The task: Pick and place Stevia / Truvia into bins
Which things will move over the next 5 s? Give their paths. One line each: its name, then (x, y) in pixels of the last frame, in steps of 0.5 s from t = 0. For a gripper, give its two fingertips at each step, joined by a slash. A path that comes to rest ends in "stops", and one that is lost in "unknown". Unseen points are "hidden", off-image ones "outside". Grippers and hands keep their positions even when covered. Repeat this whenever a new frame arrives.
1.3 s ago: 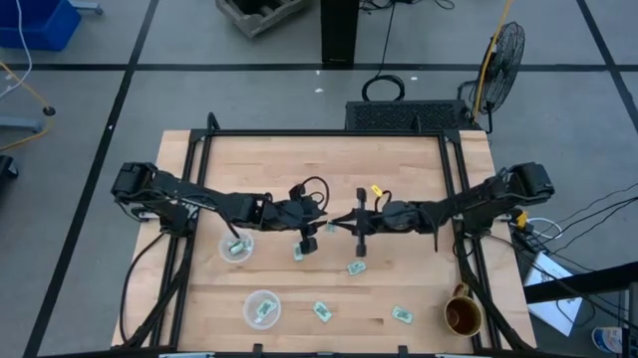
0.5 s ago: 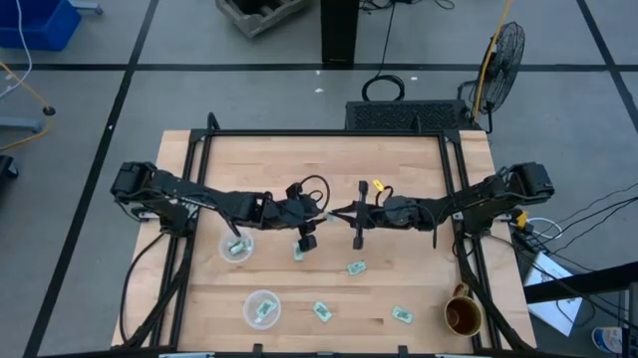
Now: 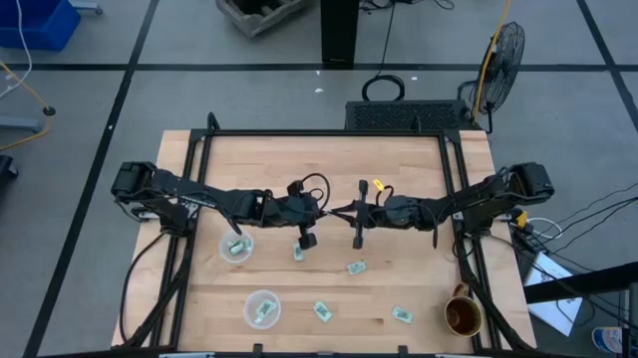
green sweetener packet: (327, 213) hidden hidden hidden hidden (263, 306) stops
robot's left gripper: (326, 213)/(326, 214) (321, 223)/(321, 224) (271, 293)/(271, 294) (258, 310)/(258, 311) (259, 307)/(260, 310) (273, 290)/(273, 290) (294, 242)/(294, 243) (293, 238)/(296, 245) (292, 245)/(296, 251) (296, 243)/(299, 248) (296, 244)/(296, 244)
robot's right gripper: (330, 211)/(330, 211) (331, 218)/(332, 210) (337, 224)/(338, 213) (337, 224)/(338, 213) (337, 224)/(338, 213) (348, 248)/(346, 237) (353, 247)/(352, 236) stops

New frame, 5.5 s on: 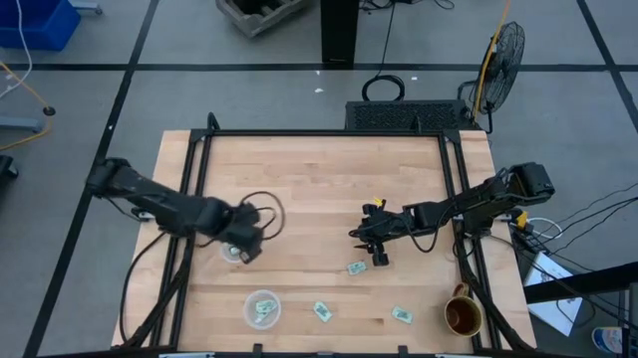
green sweetener packet: (356, 267) (356, 267) (356, 267) (356, 267) (356, 267) (356, 267) (355, 267) hidden hidden (328, 240) (327, 238)
robot's left gripper: (247, 235)/(247, 235) (238, 241)/(239, 241) (236, 247)/(237, 248) (237, 243)/(239, 246) (260, 230)/(262, 233) (282, 216)/(284, 220) (283, 217)/(285, 221) (284, 217)/(286, 221) (284, 216)/(286, 220) (301, 231)/(301, 235) (312, 230)/(313, 234)
robot's right gripper: (354, 247)/(352, 236) (354, 247)/(352, 236) (354, 247)/(352, 236) (354, 247)/(352, 236) (355, 262)/(352, 252) (349, 277)/(346, 265) (348, 276)/(345, 265) (346, 265)/(346, 264) (323, 247)/(323, 247) (320, 238)/(320, 238) (321, 234)/(321, 234)

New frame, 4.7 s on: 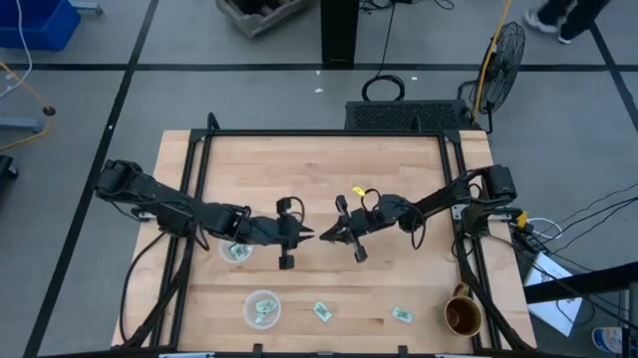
robot's left gripper: (314, 232)/(314, 236) (315, 225)/(316, 229) (321, 228)/(320, 236) (325, 224)/(323, 240) (325, 230)/(321, 245) (325, 229)/(323, 237) (324, 231)/(324, 232) (311, 243)/(311, 244) (272, 287)/(272, 287) (256, 308)/(257, 310) (265, 309)/(265, 312)
robot's right gripper: (320, 236)/(320, 236) (322, 231)/(322, 231) (316, 230)/(316, 230) (316, 230)/(316, 230) (316, 226)/(316, 226) (315, 224)/(315, 224) (315, 225)/(315, 223) (318, 240)/(314, 227) (326, 231)/(324, 220) (327, 227)/(326, 216) (327, 226)/(326, 215)

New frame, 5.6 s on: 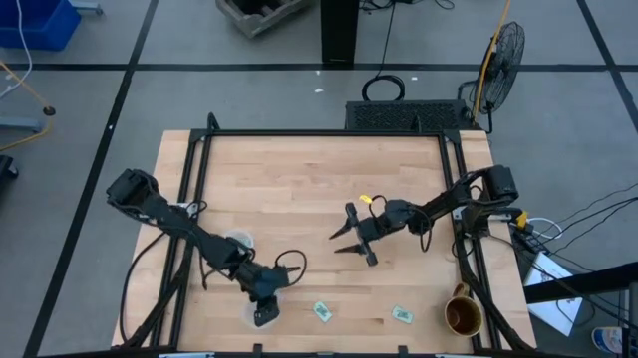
green sweetener packet: (322, 311) (322, 311) (322, 311) (322, 311) (322, 312) (320, 304) (315, 293) (297, 291) (275, 306) (268, 312) (268, 311)
robot's left gripper: (278, 313)/(278, 315) (302, 280)/(302, 283) (319, 286)/(319, 290) (328, 295)/(323, 307) (321, 297)/(316, 308) (318, 294)/(318, 296) (316, 279)/(316, 279) (307, 286)/(307, 286) (265, 299)/(265, 299) (268, 300)/(268, 300) (269, 297)/(269, 303)
robot's right gripper: (333, 249)/(329, 237) (352, 258)/(349, 245) (363, 263)/(360, 251) (363, 263)/(359, 251) (363, 264)/(359, 252) (363, 264)/(359, 252) (363, 264)/(359, 252) (363, 264)/(360, 252) (363, 264)/(359, 252) (362, 264)/(359, 251) (367, 282)/(363, 270)

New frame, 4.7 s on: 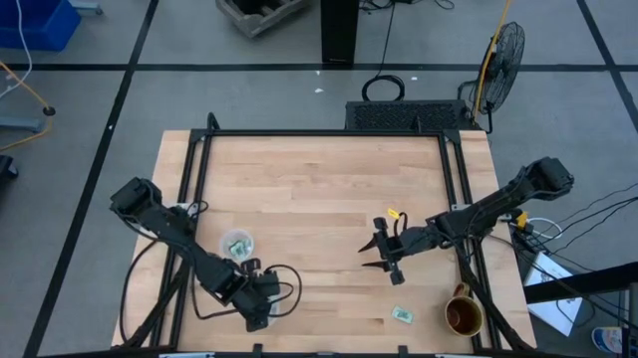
green sweetener packet: (402, 314) (402, 314) (402, 314) (401, 316) (401, 317) (392, 312) (378, 302) (363, 284) (347, 257) (332, 229) (328, 218)
robot's left gripper: (269, 297)/(269, 300) (272, 305)/(272, 310) (298, 287)/(298, 287) (300, 280)/(300, 282) (300, 281)/(300, 282) (300, 280)/(300, 282) (300, 280)/(300, 282) (305, 259)/(305, 262) (307, 247)/(308, 250) (308, 230)/(308, 232) (314, 210)/(314, 213)
robot's right gripper: (362, 264)/(359, 252) (372, 300)/(367, 288) (400, 317)/(395, 305) (398, 312)/(393, 301) (395, 314)/(390, 303) (396, 321)/(390, 309) (381, 301)/(377, 292) (363, 278)/(362, 272) (351, 263)/(351, 262) (327, 223)/(327, 223) (325, 215)/(325, 215)

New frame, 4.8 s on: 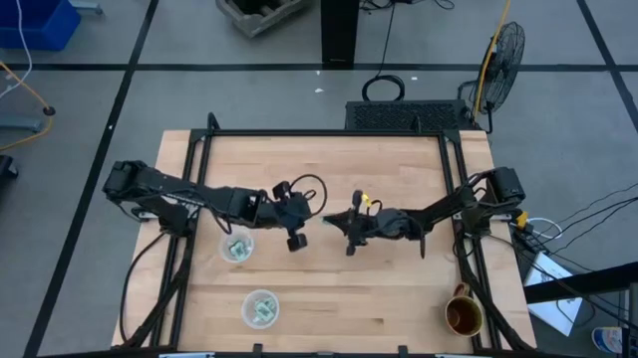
green sweetener packet: (328, 220) (327, 214) (326, 209) (325, 206) (324, 206) (322, 206) (307, 210) hidden hidden hidden hidden
robot's left gripper: (311, 213)/(312, 216) (313, 200)/(316, 209) (320, 196)/(324, 207) (320, 196)/(323, 208) (320, 197)/(323, 208) (321, 205)/(322, 206) (314, 211)/(314, 212) (250, 231)/(250, 232) (231, 247)/(231, 248) (232, 239)/(235, 244) (241, 219)/(243, 222)
robot's right gripper: (325, 218)/(325, 218) (326, 208)/(326, 208) (326, 206)/(326, 206) (326, 203)/(326, 203) (325, 206)/(325, 206) (325, 206)/(325, 206) (324, 211)/(327, 203) (330, 211)/(332, 203) (329, 210)/(332, 202) (329, 210)/(332, 202) (339, 192)/(344, 185)

